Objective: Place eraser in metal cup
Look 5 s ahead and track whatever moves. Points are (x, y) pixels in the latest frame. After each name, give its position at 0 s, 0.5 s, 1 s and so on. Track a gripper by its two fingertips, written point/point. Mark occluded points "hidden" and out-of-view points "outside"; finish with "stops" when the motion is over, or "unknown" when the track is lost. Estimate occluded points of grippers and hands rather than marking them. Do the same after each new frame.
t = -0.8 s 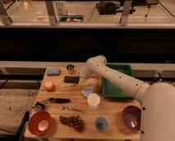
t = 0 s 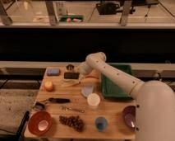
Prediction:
black eraser: (72, 76) (70, 73) (69, 71) (68, 69) (69, 68) (70, 67) (70, 66) (70, 65) (69, 65) (69, 64) (68, 64)
robot's right gripper: (76, 75)/(76, 74) (74, 73)/(74, 72) (72, 71)/(72, 70) (72, 68)/(72, 67) (73, 67)/(72, 66) (73, 66)/(73, 65) (74, 64)/(74, 63) (74, 64)/(73, 63) (73, 64)/(73, 62) (74, 68)/(71, 59) (75, 70)/(70, 57)

